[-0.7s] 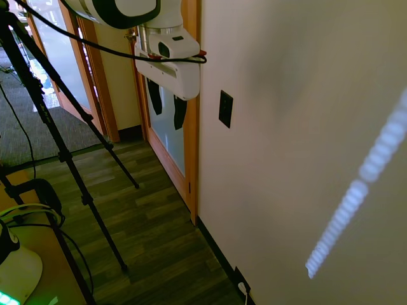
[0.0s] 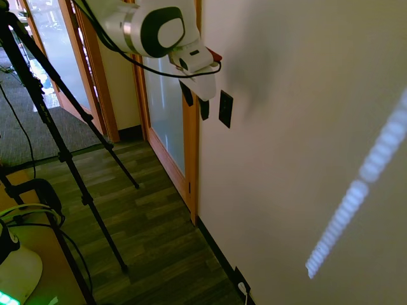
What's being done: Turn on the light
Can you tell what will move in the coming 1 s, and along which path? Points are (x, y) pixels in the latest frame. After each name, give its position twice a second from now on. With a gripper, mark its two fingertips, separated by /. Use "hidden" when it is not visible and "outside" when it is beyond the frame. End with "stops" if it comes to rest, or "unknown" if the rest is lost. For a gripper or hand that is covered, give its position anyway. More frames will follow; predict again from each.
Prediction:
robot gripper: (191, 106)/(205, 120) (209, 110)/(220, 123) (218, 116)/(224, 125)

